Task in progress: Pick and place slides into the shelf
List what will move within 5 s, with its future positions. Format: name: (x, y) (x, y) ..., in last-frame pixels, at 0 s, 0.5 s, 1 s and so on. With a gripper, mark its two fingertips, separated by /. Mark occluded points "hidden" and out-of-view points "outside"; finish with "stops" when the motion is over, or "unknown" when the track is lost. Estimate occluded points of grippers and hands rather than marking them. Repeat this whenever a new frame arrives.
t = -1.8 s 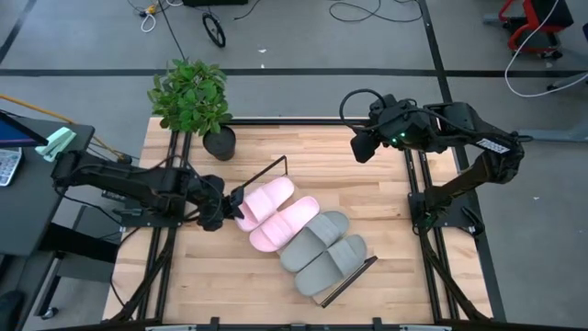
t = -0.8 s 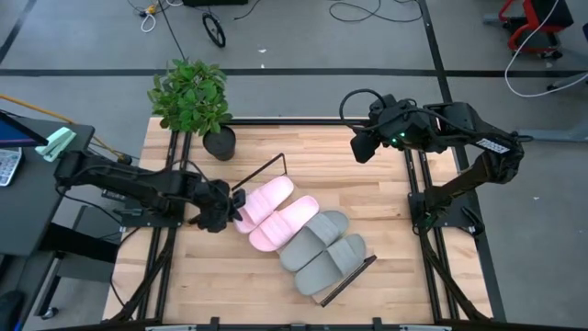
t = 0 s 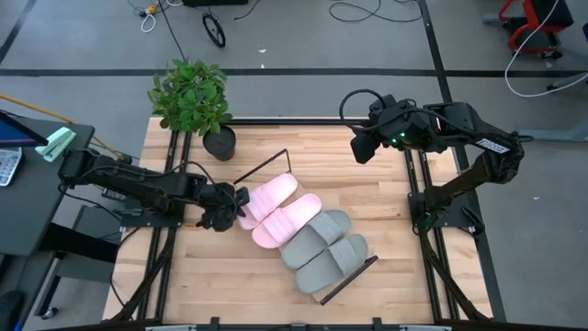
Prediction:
robot's left gripper: (245, 215)/(242, 217) (245, 217)/(239, 222) (245, 215)/(234, 226) (246, 217)/(234, 229) (252, 207)/(240, 218) (251, 208)/(240, 216) (255, 210)/(247, 215) (257, 206)/(250, 211) (257, 206)/(250, 212) (259, 208)/(251, 214) (261, 202)/(254, 208)

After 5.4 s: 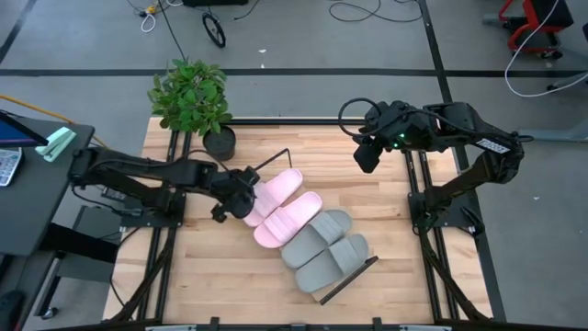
robot's left gripper: (257, 198)/(251, 205) (252, 203)/(250, 210) (237, 201)/(237, 202) (228, 201)/(228, 201) (224, 196)/(224, 196) (226, 193)/(226, 193) (228, 200)/(228, 200) (229, 204)/(228, 205) stops
robot's right gripper: (352, 140)/(358, 132) (347, 136)/(353, 128) (346, 135)/(352, 127) (346, 135)/(353, 128) (348, 136)/(354, 129) (348, 136)/(354, 129) (348, 136)/(354, 129) (357, 154)/(362, 148) (362, 177)/(363, 176) (366, 190)/(366, 190) (367, 199)/(367, 199)

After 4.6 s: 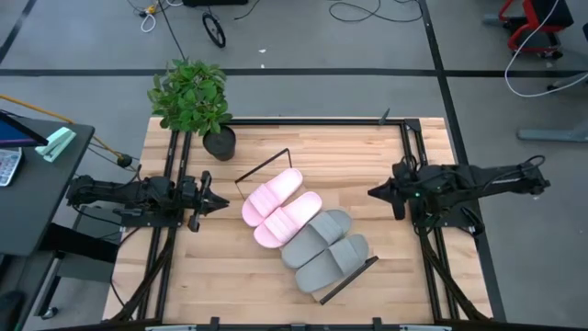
robot's right gripper: (367, 193)/(367, 193) (367, 201)/(367, 201) (367, 210)/(367, 210) stops

